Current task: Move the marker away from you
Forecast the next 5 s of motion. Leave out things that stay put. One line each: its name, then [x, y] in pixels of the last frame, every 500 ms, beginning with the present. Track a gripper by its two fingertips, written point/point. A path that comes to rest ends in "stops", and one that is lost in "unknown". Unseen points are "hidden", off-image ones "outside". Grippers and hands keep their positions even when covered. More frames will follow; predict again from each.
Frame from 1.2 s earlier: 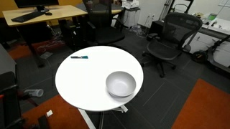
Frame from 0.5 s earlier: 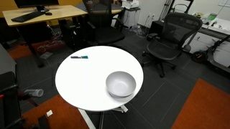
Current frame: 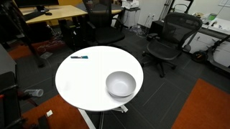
teal-capped marker: [79, 57] [79, 57] [79, 57] [79, 57] [79, 57] [79, 57] [79, 57] [79, 57] [80, 57] [84, 54] [92, 52]
gripper: [28, 41]/[28, 30] [53, 45]/[52, 35] [66, 46]/[67, 38] [68, 48]/[70, 41] [72, 52]/[73, 45] [76, 56]/[77, 49] [78, 58]/[79, 51] [80, 58]/[80, 55] [81, 57]/[81, 56] [85, 53]/[85, 52] [95, 50]/[95, 48]

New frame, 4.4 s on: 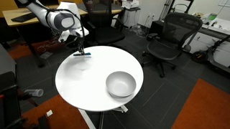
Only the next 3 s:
teal-capped marker: [82, 54] [90, 53] [99, 51] [99, 53] stops
gripper: [83, 55]/[83, 53] [93, 50]/[93, 48] [100, 52]/[100, 50] [100, 51]/[100, 49] [100, 51]/[100, 46] [100, 49]/[99, 43] [99, 47]/[97, 41]

